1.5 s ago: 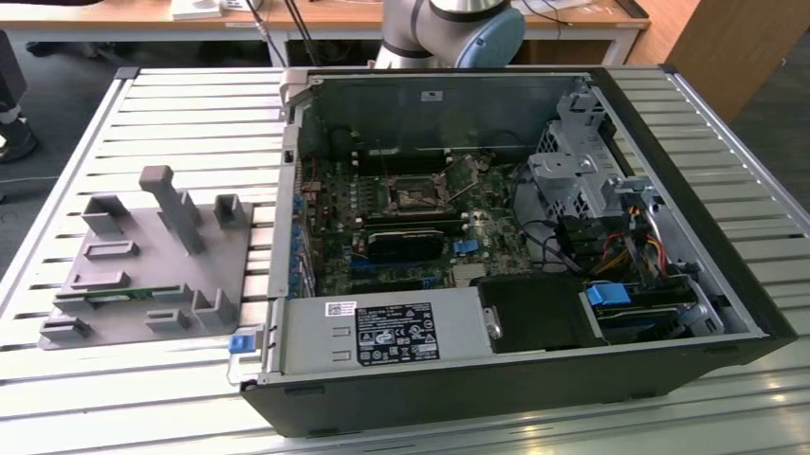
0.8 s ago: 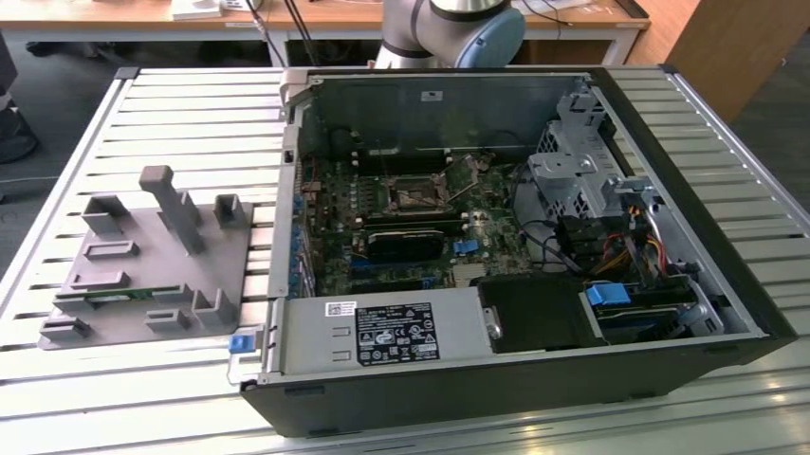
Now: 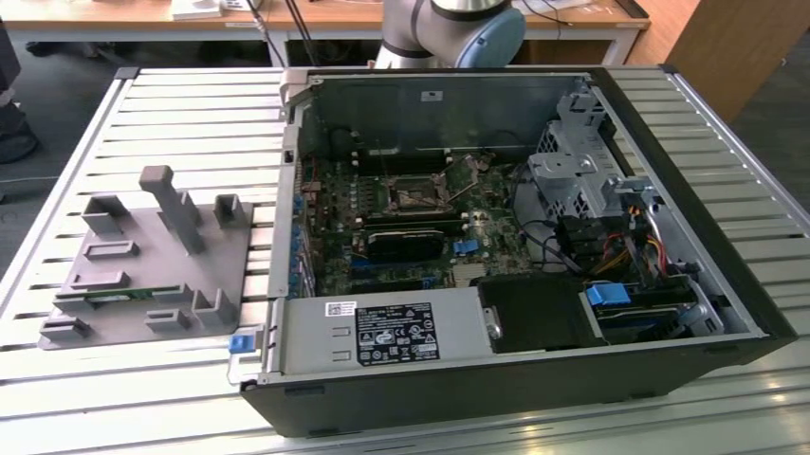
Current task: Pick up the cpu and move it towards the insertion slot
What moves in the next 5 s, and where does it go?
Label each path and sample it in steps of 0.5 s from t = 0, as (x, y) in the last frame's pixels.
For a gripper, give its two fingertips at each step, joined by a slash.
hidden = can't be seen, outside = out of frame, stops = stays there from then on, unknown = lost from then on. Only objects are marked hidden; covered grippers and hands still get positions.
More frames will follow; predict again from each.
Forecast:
square silver CPU: hidden hidden (0, 120) (2, 120) (5, 120) (9, 120) (11, 120) (13, 120) stops
gripper: (8, 123)/outside (17, 123)/outside (25, 123)/outside (33, 122)/outside (37, 122)/outside (41, 122)/outside (43, 122)/outside stops

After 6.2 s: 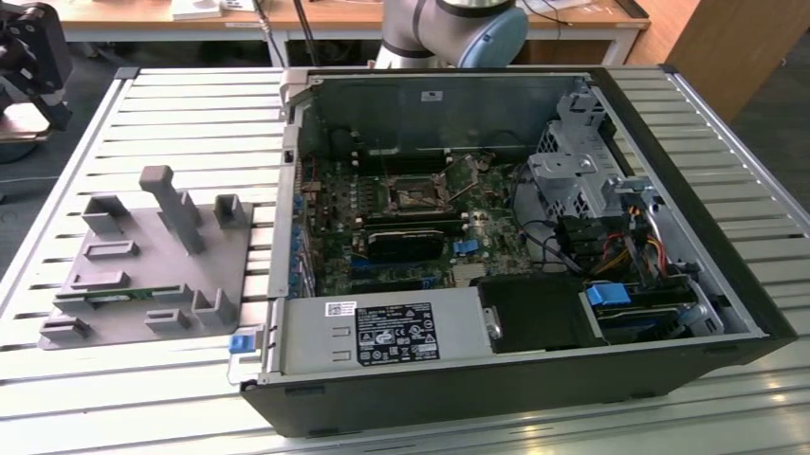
square silver CPU: (24, 120) (29, 120) (33, 120) (37, 120) (40, 120) (42, 120) (44, 120) (46, 120) (49, 120) stops
gripper: (56, 122)/(0, 124) (63, 122)/(7, 124) (68, 121)/(12, 124) (71, 121)/(15, 123) (74, 121)/(18, 123) (76, 121)/(20, 123) (78, 121)/(22, 123) (80, 121)/(24, 123) (83, 121)/(27, 123) stops

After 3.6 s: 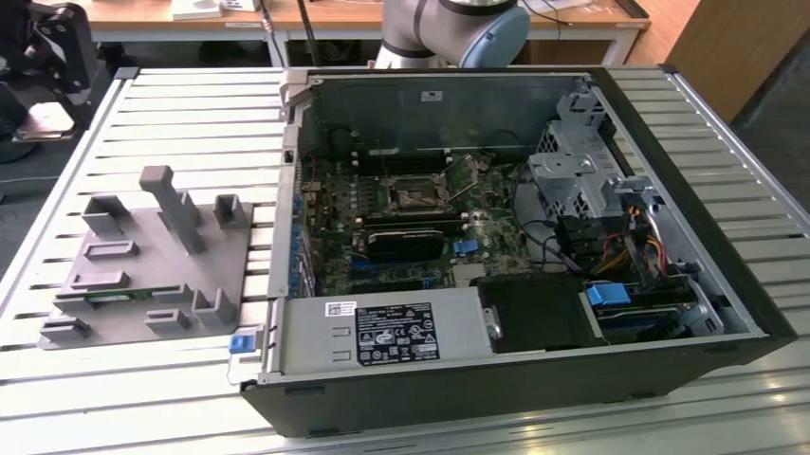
square silver CPU: (47, 120) (50, 120) (53, 120) (56, 120) (59, 120) (64, 120) (68, 120) (72, 120) (77, 120) (80, 120) (85, 120)
gripper: (81, 121)/(25, 123) (83, 121)/(28, 123) (86, 121)/(30, 123) (89, 121)/(33, 123) (93, 121)/(37, 123) (97, 121)/(42, 123) (102, 120)/(47, 123) (106, 120)/(51, 122) (110, 120)/(55, 122) (113, 120)/(58, 122) (117, 120)/(62, 122)

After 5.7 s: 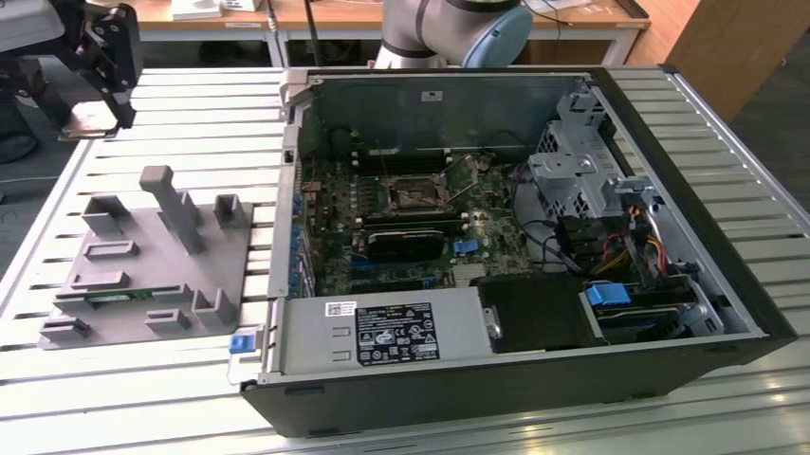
square silver CPU: (91, 120) (95, 120) (99, 120) (104, 120) (109, 120) (116, 120) (123, 120) (130, 119) (137, 119) (143, 119) (149, 119)
gripper: (123, 120)/(68, 122) (127, 120)/(73, 122) (132, 120)/(78, 122) (136, 120)/(82, 122) (141, 119)/(87, 121) (147, 119)/(93, 121) (156, 119)/(102, 121) (163, 119)/(110, 121) (169, 119)/(116, 121) (175, 119)/(122, 120) (181, 118)/(128, 120)

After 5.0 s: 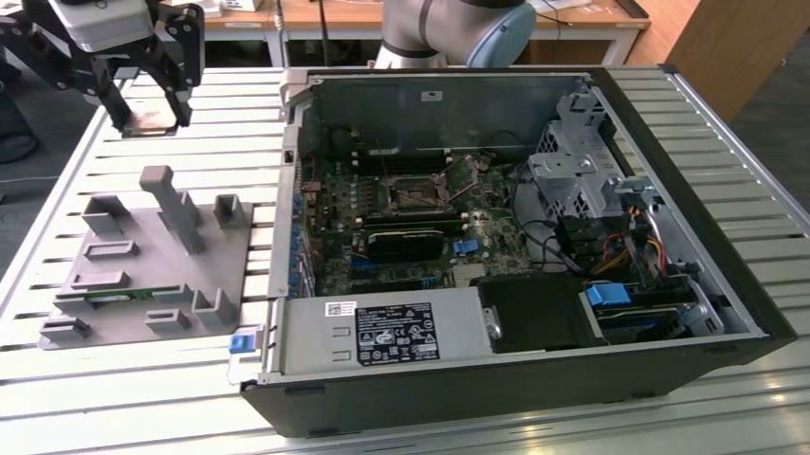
square silver CPU: (149, 119) (155, 119) (160, 119) (165, 119) (171, 119) (176, 119) (180, 118) (184, 118) (189, 118) (194, 118) (200, 117)
gripper: (181, 118)/(128, 120) (187, 118)/(134, 120) (192, 118)/(140, 120) (197, 118)/(145, 120) (202, 118)/(150, 120) (207, 118)/(155, 120) (211, 118)/(159, 120) (215, 117)/(163, 119) (219, 117)/(168, 119) (224, 117)/(173, 119) (229, 117)/(178, 119)

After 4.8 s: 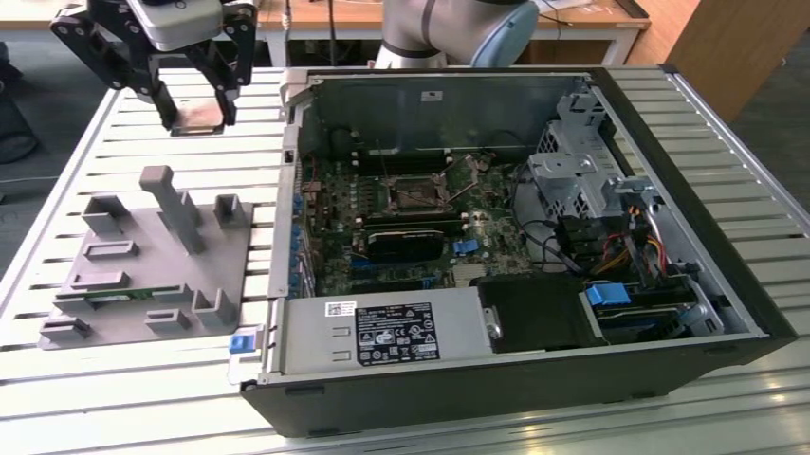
square silver CPU: (197, 118) (203, 117) (212, 116) (224, 115) (238, 115) (251, 114) (264, 113) (277, 112) (289, 112) (300, 112) (318, 111)
gripper: (227, 117)/(176, 119) (232, 117)/(181, 119) (240, 117)/(189, 119) (253, 116)/(202, 118) (266, 116)/(215, 118) (279, 116)/(229, 118) (292, 115)/(242, 117) (304, 115)/(255, 117) (315, 115)/(266, 117) (325, 115)/(277, 116) (337, 114)/(289, 116)

